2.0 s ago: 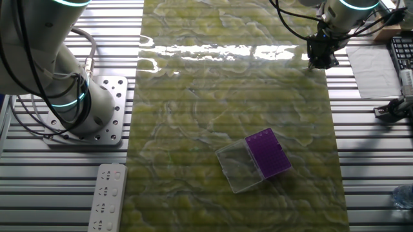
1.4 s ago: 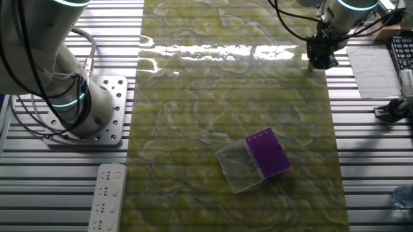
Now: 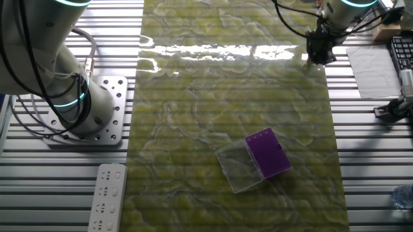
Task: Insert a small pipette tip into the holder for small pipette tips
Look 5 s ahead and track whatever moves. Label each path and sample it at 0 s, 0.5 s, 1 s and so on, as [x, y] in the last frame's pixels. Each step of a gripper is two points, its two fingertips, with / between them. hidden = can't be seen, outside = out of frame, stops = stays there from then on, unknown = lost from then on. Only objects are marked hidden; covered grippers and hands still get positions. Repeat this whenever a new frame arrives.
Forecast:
gripper: [309, 64]/[309, 64] [306, 61]/[306, 61] [312, 62]/[312, 62] [311, 63]/[311, 63] [309, 64]/[309, 64] [306, 64]/[306, 64] [302, 63]/[302, 63] [300, 62]/[300, 62] [307, 60]/[307, 60] stops

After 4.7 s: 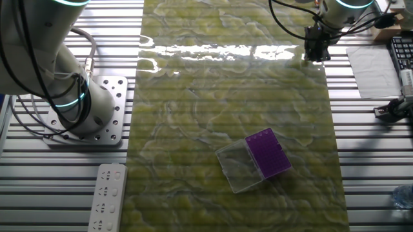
gripper: [306, 60]/[306, 60] [304, 60]/[304, 60] [302, 61]/[302, 61] [294, 62]/[294, 62] [290, 64]/[290, 64] [291, 65]/[291, 65] [291, 66]/[291, 66] [290, 65]/[290, 65] [291, 64]/[291, 64] [292, 65]/[292, 65] [293, 62]/[294, 68]

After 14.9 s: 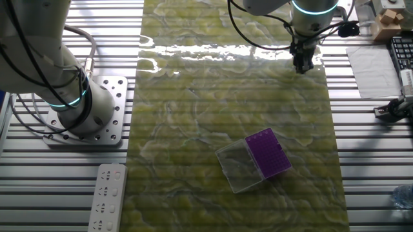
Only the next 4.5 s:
gripper: [298, 67]/[299, 72] [298, 67]/[299, 73] [298, 68]/[299, 73] [297, 68]/[298, 73] [296, 68]/[297, 74] [294, 68]/[295, 74] [292, 68]/[293, 73] [291, 68]/[292, 74] stops

